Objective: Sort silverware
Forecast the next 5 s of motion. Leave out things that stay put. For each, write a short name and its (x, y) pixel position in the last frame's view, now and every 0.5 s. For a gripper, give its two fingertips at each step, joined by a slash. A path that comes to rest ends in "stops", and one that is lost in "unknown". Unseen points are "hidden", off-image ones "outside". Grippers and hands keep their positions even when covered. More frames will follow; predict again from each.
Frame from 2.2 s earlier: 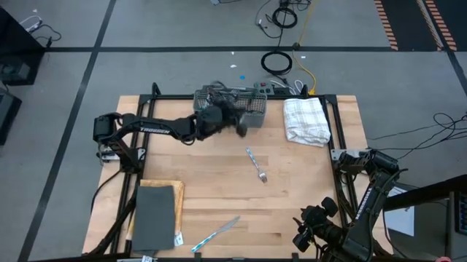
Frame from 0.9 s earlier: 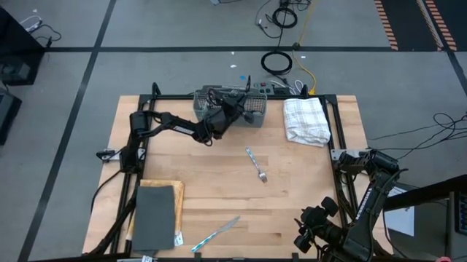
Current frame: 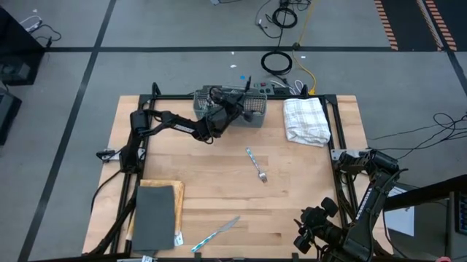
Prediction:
blue-handled fork: (256, 165) (256, 165) (256, 165) (256, 165) (256, 165) (256, 165) (256, 165) (256, 165) (253, 158) (250, 149) (246, 126)
robot's left gripper: (244, 94)/(246, 94) (248, 96)/(252, 99) (246, 93)/(252, 98) (233, 142)/(233, 150) (215, 179)/(215, 187) (201, 188)/(201, 196) (194, 191)/(193, 200) (192, 191)/(192, 200) (194, 188)/(194, 196) stops
robot's right gripper: (295, 218)/(301, 210) (295, 219)/(301, 211) (294, 218)/(300, 210) (293, 218)/(299, 210) (286, 211)/(293, 204) (264, 176)/(271, 170) (254, 176)/(259, 170) (257, 175)/(263, 169) (260, 176)/(265, 173) (260, 174)/(261, 173) (264, 127)/(265, 125)

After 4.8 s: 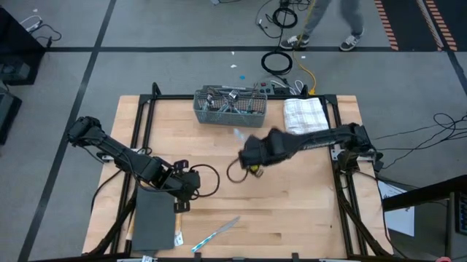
blue-handled fork: (248, 144) (243, 98) (230, 98) (224, 101) stops
robot's left gripper: (194, 186)/(195, 195) (195, 184)/(196, 192) (195, 180)/(197, 188) (197, 175)/(199, 183) (197, 174)/(199, 182) (197, 170)/(200, 178) (197, 170)/(200, 178) (209, 192)/(211, 199) (207, 227)/(210, 232) (205, 234)/(209, 241) (206, 233)/(210, 241)
robot's right gripper: (261, 152)/(262, 151) (261, 97)/(261, 95) (254, 86)/(253, 85) (242, 93)/(241, 92) (238, 93)/(237, 92) (237, 101)/(230, 96) (239, 90)/(232, 81) (261, 99)/(267, 85) (272, 116)/(278, 103) (271, 122)/(277, 108) (271, 125)/(276, 110)

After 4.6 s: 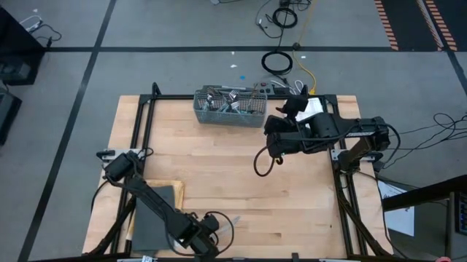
blue-handled knife: (216, 234) (216, 234) (216, 234) (221, 234) (226, 235) (231, 236) (231, 236) (231, 236) (228, 232) (219, 203) (204, 166)
robot's left gripper: (206, 236)/(210, 243) (205, 233)/(211, 242) (205, 231)/(211, 242) (207, 233)/(211, 240) (207, 237)/(207, 237) (221, 207)/(221, 207) (223, 211)/(225, 212) (238, 241)/(238, 241) (230, 232)/(230, 232) (221, 202)/(221, 202) (215, 185)/(216, 187)
robot's right gripper: (271, 123)/(277, 109) (271, 125)/(276, 110) (270, 127)/(276, 113) (271, 127)/(275, 113) (271, 127)/(275, 113) (282, 124)/(288, 111) (291, 127)/(297, 114) stops

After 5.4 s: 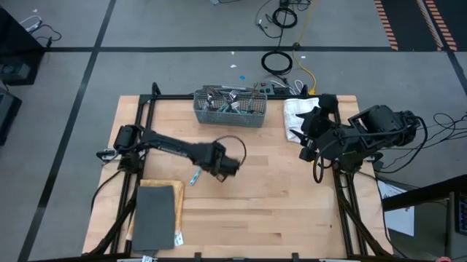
blue-handled knife: (205, 162) (205, 163) (203, 163) (203, 162) (204, 162) (207, 163) (209, 165) (220, 154) (236, 105) (239, 94) (243, 93)
robot's left gripper: (205, 159)/(212, 166) (195, 167)/(203, 175) (194, 170)/(202, 178) (198, 163)/(205, 171) (199, 163)/(208, 169) (202, 167)/(204, 168) (207, 168)/(207, 168) (217, 158)/(218, 158) (237, 104)/(238, 104) (242, 87)/(242, 88) (248, 86)/(249, 87)
robot's right gripper: (291, 129)/(296, 116) (291, 133)/(295, 120) (291, 133)/(295, 120) (291, 133)/(295, 120) (291, 133)/(295, 120) (291, 135)/(294, 122) (291, 140)/(294, 127) (291, 138)/(295, 125) (300, 135)/(304, 121) (300, 135)/(305, 122) (301, 131)/(307, 118)

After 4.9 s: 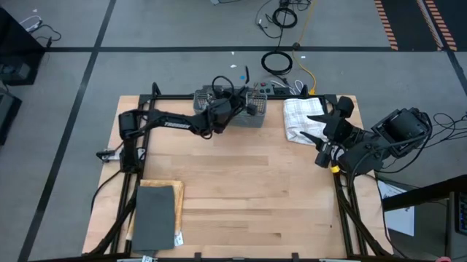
blue-handled knife: (242, 93) (245, 95) (249, 98) stops
robot's left gripper: (246, 87)/(247, 87) (247, 90)/(248, 91) (247, 93)/(252, 96) (250, 91)/(257, 96) (195, 97)/(197, 107) (137, 106)/(135, 115) (154, 130)/(150, 138) (171, 144)/(168, 151) (181, 156)/(177, 163) (174, 169)/(168, 176) (180, 166)/(176, 174)
robot's right gripper: (301, 131)/(306, 118) (301, 132)/(306, 119) (301, 132)/(306, 119) (306, 135)/(311, 121) (333, 122)/(335, 110) (334, 125)/(334, 116) (343, 154)/(335, 143) (326, 182)/(318, 171) (317, 185)/(310, 174) (318, 202)/(309, 194) (316, 204)/(308, 195)

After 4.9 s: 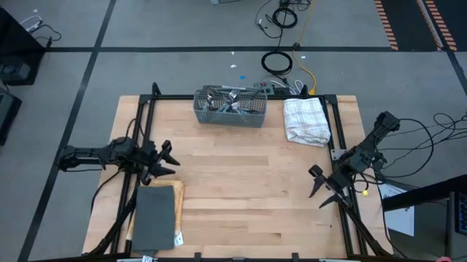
robot's left gripper: (180, 165)/(175, 173) (179, 168)/(174, 176) (183, 158)/(180, 166) (184, 138)/(185, 146) stops
robot's right gripper: (319, 207)/(310, 198) (298, 176)/(297, 164) (293, 171)/(291, 160) stops

